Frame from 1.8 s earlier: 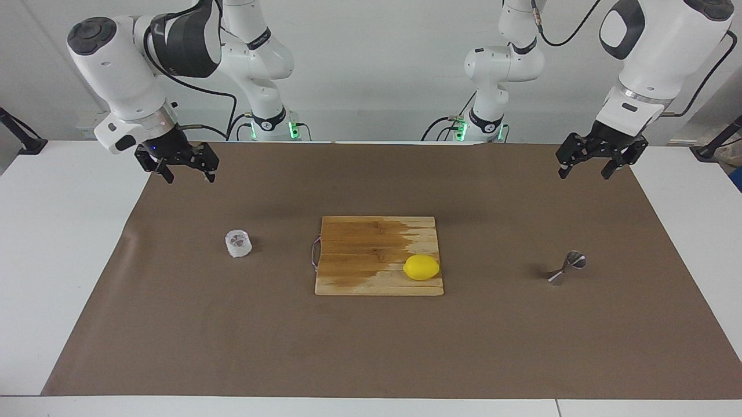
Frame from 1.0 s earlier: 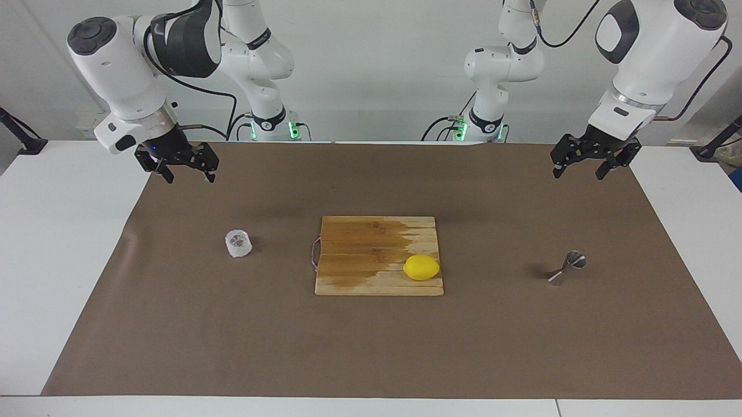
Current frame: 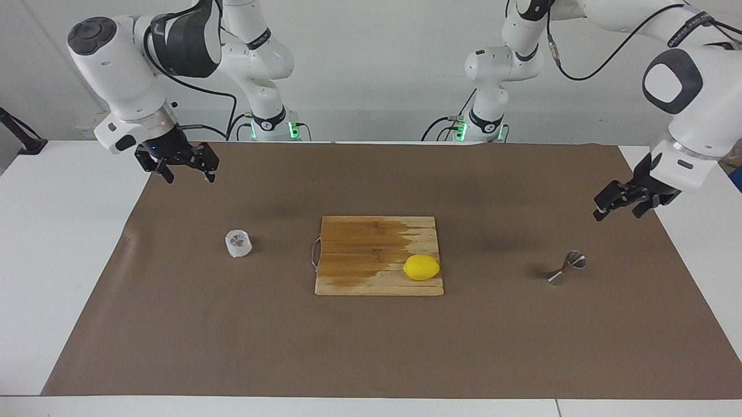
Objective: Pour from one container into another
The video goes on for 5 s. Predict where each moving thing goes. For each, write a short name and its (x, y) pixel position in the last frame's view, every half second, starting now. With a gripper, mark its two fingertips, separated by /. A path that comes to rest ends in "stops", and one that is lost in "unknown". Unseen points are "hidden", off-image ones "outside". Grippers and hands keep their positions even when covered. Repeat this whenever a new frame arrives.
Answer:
metal jigger: (567, 268) (567, 268) (567, 268) (567, 268) (567, 268) (567, 268) (567, 268) (567, 268) (570, 267) (540, 255) (460, 249)
robot's left gripper: (599, 215)/(635, 212) (612, 251)/(630, 238) (622, 272)/(627, 254) (615, 280)/(603, 253) (601, 277)/(581, 248) (593, 279)/(570, 251) (579, 281)/(556, 253) (574, 283)/(555, 260) (570, 277)/(563, 270) (552, 266)/(545, 258) (459, 263)/(453, 255)

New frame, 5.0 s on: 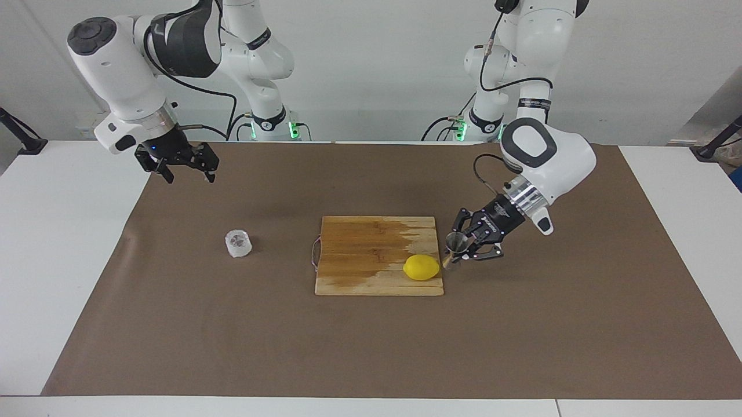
metal jigger: (453, 249) (399, 235) (374, 228) stops
robot's left gripper: (453, 262)/(447, 254) (397, 246)/(391, 238) (373, 239)/(368, 232) (368, 243)/(363, 237) (364, 242)/(359, 236) (376, 249)/(360, 226) (382, 245)/(368, 224) (383, 236)/(378, 219) (383, 234)/(384, 218) (397, 221)/(412, 210) (442, 212)/(468, 204)
robot's right gripper: (173, 180)/(211, 179) (173, 180)/(211, 179) (173, 180)/(211, 179) (173, 180)/(211, 179) (173, 180)/(211, 179) (173, 180)/(211, 179) (173, 180)/(211, 179) (173, 179)/(211, 179) (172, 177)/(211, 171) (156, 190)/(192, 169) (180, 223)/(200, 193)

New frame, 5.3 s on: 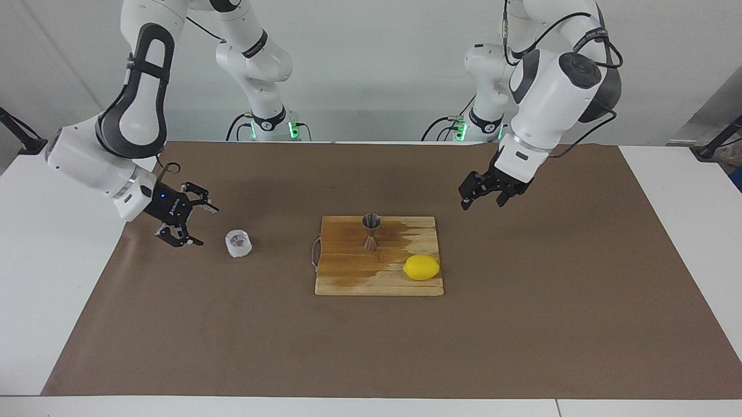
small clear glass cup: (238, 243) (238, 243) (238, 243) (238, 243) (239, 243) (254, 237) (294, 228) (325, 222) (354, 215) stops
robot's left gripper: (466, 207)/(498, 204) (514, 191)/(552, 191) (551, 181)/(593, 182) (567, 179)/(607, 178) (561, 178)/(600, 178) stops
robot's right gripper: (202, 243)/(216, 212) (217, 253)/(229, 225) (232, 259)/(241, 231) (241, 261)/(249, 235) (245, 257)/(249, 243) (257, 251)/(262, 235) (299, 243)/(304, 227) (338, 236)/(341, 221) (353, 231)/(355, 217) stops

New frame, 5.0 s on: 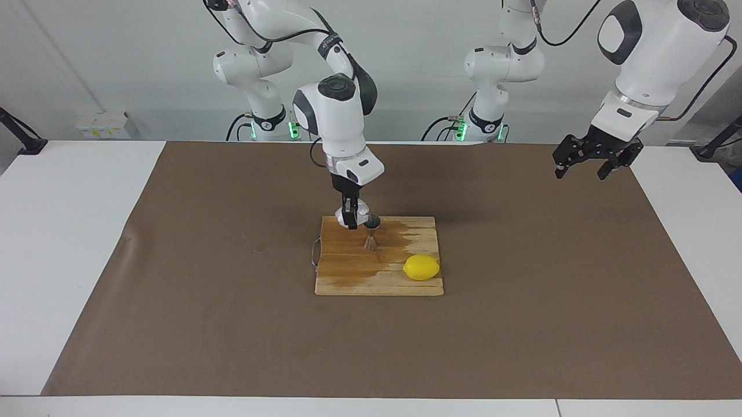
small clear glass cup: (352, 213) (350, 208) (351, 201) (329, 204) (285, 218) (262, 230) (254, 239) stops
robot's right gripper: (353, 228)/(354, 215) (351, 223)/(352, 210) (356, 219)/(358, 206) (337, 218)/(340, 204) (291, 235)/(296, 220) (261, 244)/(266, 230) (262, 251)/(266, 238) (257, 254)/(264, 229) (252, 241)/(262, 212) (259, 240)/(277, 213) (242, 228)/(272, 211)

